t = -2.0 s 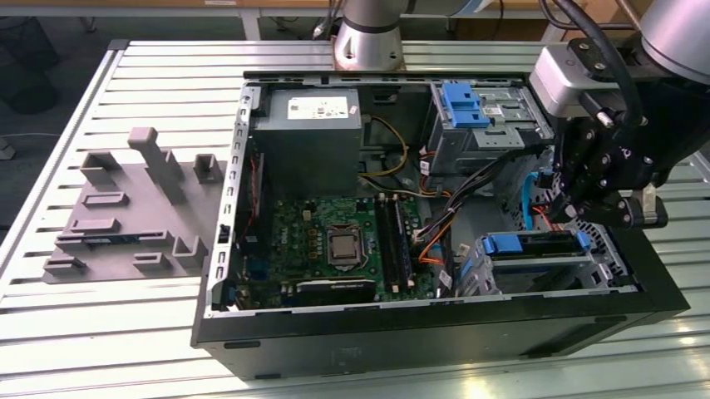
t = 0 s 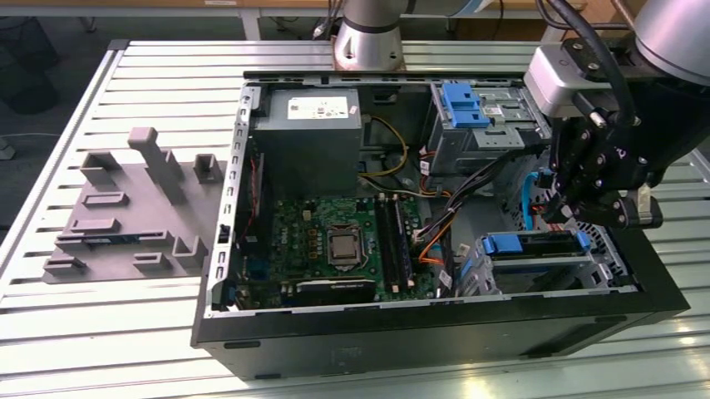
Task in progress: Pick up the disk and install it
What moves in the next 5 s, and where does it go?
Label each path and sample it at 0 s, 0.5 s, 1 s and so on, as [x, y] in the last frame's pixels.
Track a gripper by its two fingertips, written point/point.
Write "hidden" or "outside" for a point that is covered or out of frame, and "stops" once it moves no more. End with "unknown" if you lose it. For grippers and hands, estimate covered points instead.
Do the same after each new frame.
gripper: [554, 217]/[555, 218] [550, 217]/[551, 218] [549, 218]/[549, 218] [549, 218]/[549, 218] [548, 218]/[549, 218] [547, 218]/[547, 218] [547, 218]/[547, 218] [547, 218]/[547, 218] [541, 218]/[541, 219] stops

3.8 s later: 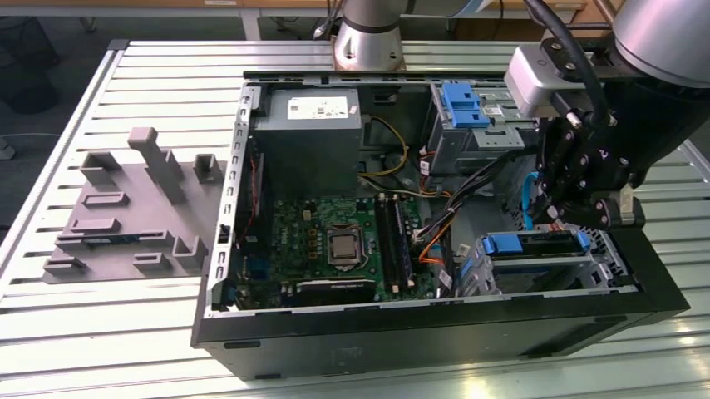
gripper: [543, 218]/[543, 218] [539, 218]/[539, 219] [537, 218]/[537, 219] [537, 218]/[537, 219] [537, 218]/[537, 219] [534, 213]/[539, 225] [535, 215]/[538, 223] [536, 218]/[537, 219] [536, 218]/[536, 218] [538, 208]/[538, 208] [534, 198]/[534, 199]

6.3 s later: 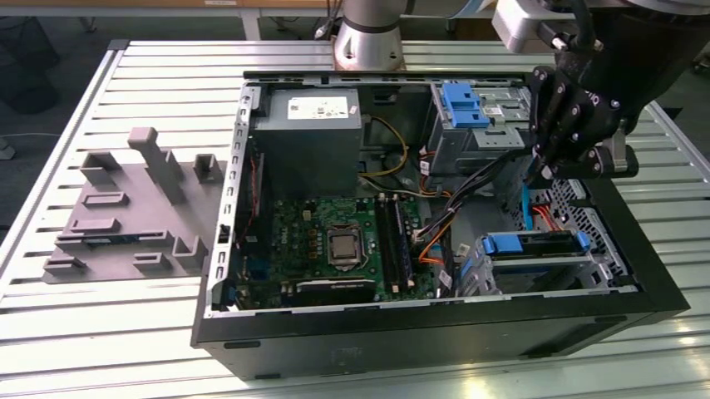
gripper: [536, 184]/[536, 184] [536, 183]/[536, 184] [536, 183]/[536, 184] [538, 179]/[538, 179] [540, 176]/[540, 176] [544, 176]/[544, 176] [541, 170]/[541, 170] stops

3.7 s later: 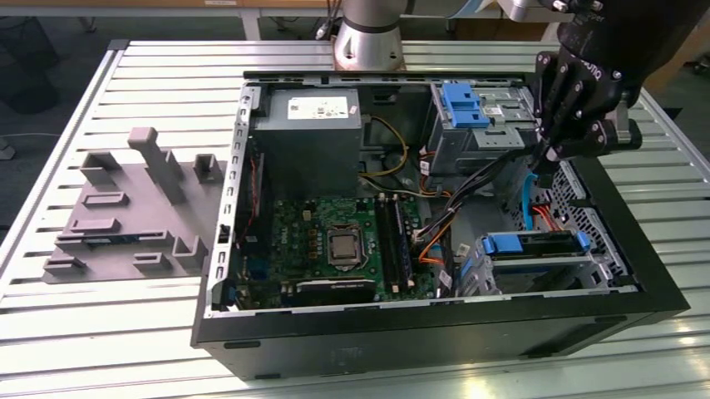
gripper: [541, 169]/[541, 170] [541, 169]/[541, 170] [540, 168]/[540, 168] [538, 166]/[539, 167] [538, 167]/[543, 176] [536, 167]/[542, 177] [536, 167]/[541, 177] [535, 167]/[541, 177] [536, 169]/[541, 178] [537, 173]/[542, 183] [537, 178]/[542, 188]

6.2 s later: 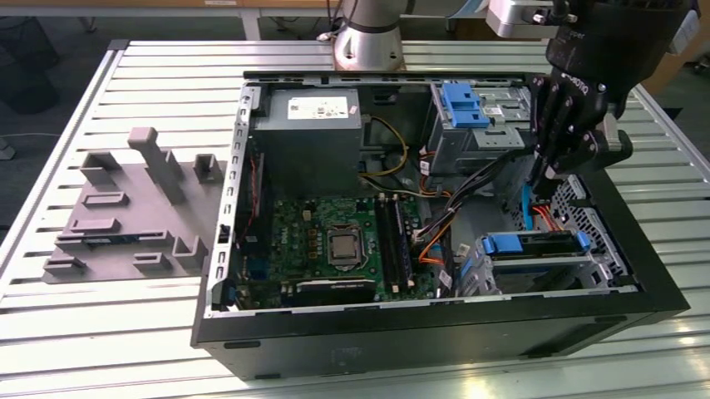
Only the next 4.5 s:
gripper: [540, 187]/[542, 191] [540, 187]/[542, 191] [540, 186]/[542, 190] [534, 179]/[536, 183] [534, 183]/[535, 188] [538, 197]/[539, 202] [540, 207]/[543, 212] [541, 208]/[543, 212] [538, 204]/[540, 209] [538, 210]/[540, 215]

